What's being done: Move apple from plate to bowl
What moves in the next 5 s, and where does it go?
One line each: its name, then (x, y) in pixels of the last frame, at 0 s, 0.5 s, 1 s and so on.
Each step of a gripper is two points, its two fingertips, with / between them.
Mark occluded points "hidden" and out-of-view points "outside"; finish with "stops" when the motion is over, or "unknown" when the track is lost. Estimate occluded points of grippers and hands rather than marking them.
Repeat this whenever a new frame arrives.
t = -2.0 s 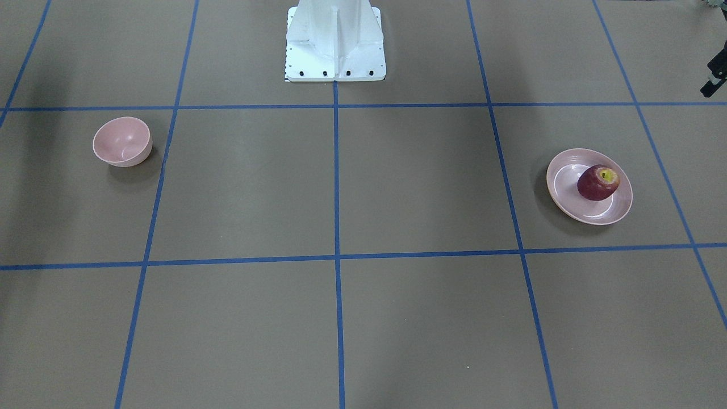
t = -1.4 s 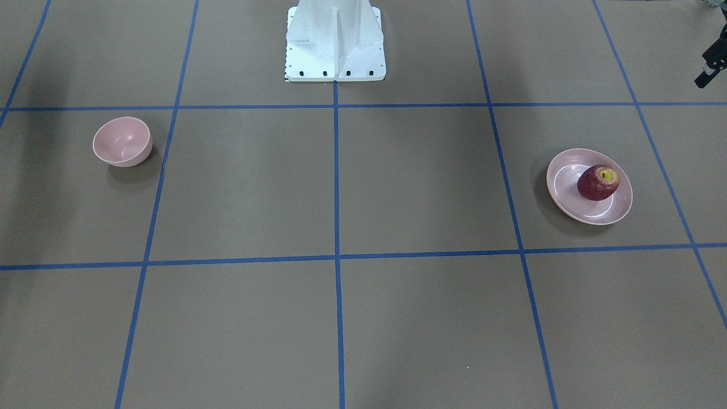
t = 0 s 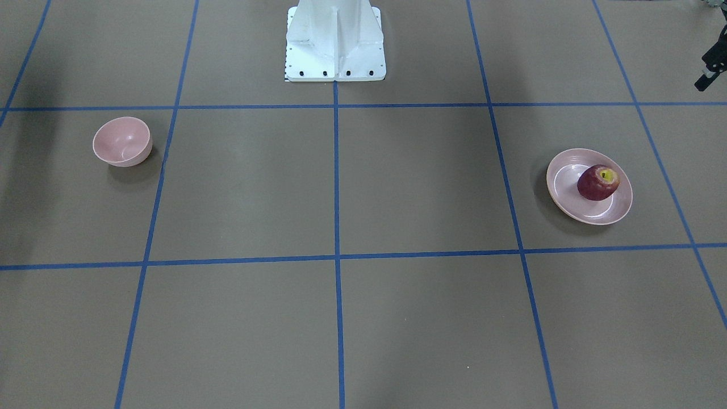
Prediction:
pink bowl: (123, 141) (123, 141) (123, 141) (123, 141) (123, 141) (123, 141) (123, 141) (123, 141) (169, 153) (223, 168) (286, 204)
robot's left gripper: outside/(699, 90) outside/(700, 90) outside/(699, 91) outside/(698, 95) outside/(694, 105) outside/(688, 106) outside/(687, 105) outside/(687, 106) outside/(687, 107) outside/(688, 110) outside/(686, 115)
robot's right gripper: outside outside outside outside (36, 151)/outside (86, 140)/(49, 148) (123, 138)/(89, 147) (124, 147)/(106, 152) (126, 143)/(124, 144) (184, 155)/(182, 155) (268, 202)/(266, 202)

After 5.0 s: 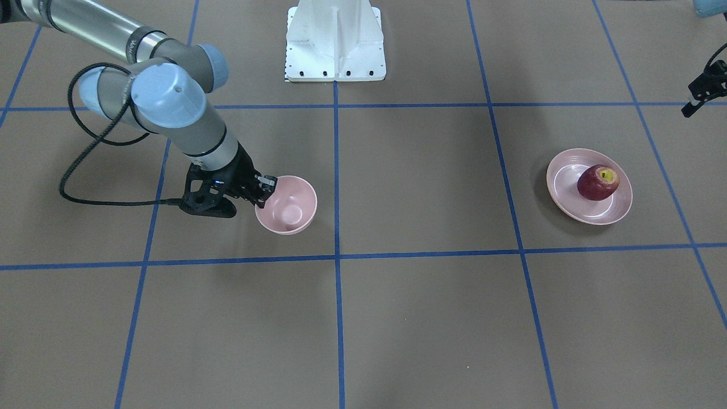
pink bowl: (286, 204) (307, 220) (328, 236) (334, 240) stops
robot's left gripper: outside/(686, 115) outside/(684, 116) (726, 124)/(683, 116) (725, 124)/(682, 117) (701, 134)/(660, 128) (666, 153)/(626, 152) (630, 166)/(593, 167) (624, 173)/(588, 174) (621, 185)/(585, 187) stops
robot's right gripper: (268, 202)/(266, 202) (302, 232)/(301, 232) (310, 235)/(309, 235) (314, 231)/(312, 230) (318, 224)/(285, 218) (171, 198)/(132, 196) (58, 162)/(16, 167) (46, 154)/(4, 160) stops

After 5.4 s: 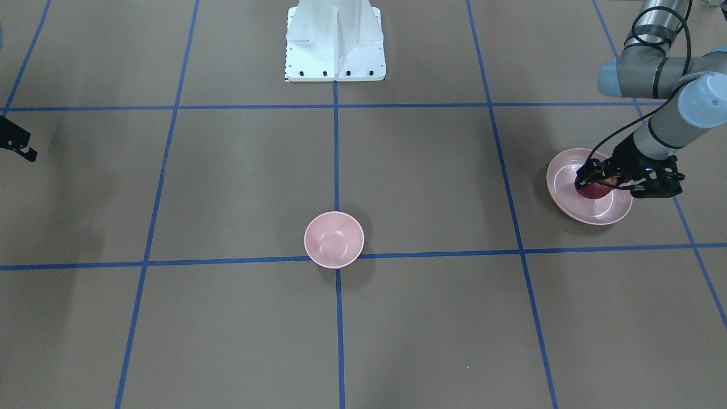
red apple: (595, 182) (509, 185) (423, 189) (358, 206) (333, 231) (334, 234) (335, 237) stops
robot's left gripper: (609, 186)/(579, 186) (577, 164)/(546, 164) (448, 164)/(413, 166) (365, 208)/(327, 213) (351, 232)/(315, 237) (353, 231)/(318, 237) (354, 231)/(319, 237) (358, 231)/(317, 236) (376, 216)/(334, 222) (496, 172)/(453, 170) (651, 155)/(604, 146)
robot's right gripper: (47, 155)/(4, 162) (47, 155)/(4, 161) (46, 156)/(4, 162) (39, 160)/outside stops

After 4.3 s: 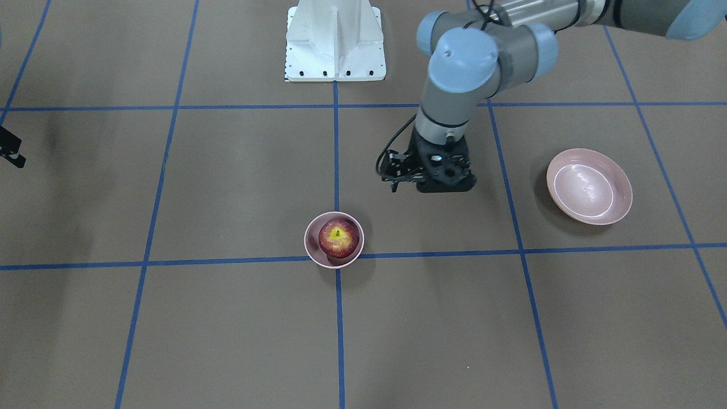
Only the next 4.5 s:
robot's left gripper: (436, 188)/(393, 190) (590, 163)/(545, 156) (695, 144)/(648, 136) (711, 145)/(666, 138) (706, 140)/(662, 130) outside/(684, 119) outside/(693, 111) outside/(695, 114) stops
robot's right gripper: (35, 161)/outside (35, 161)/outside (35, 161)/outside (37, 158)/outside (37, 162)/outside (37, 176)/outside (27, 167)/outside (26, 169)/outside (24, 175)/outside (24, 177)/outside

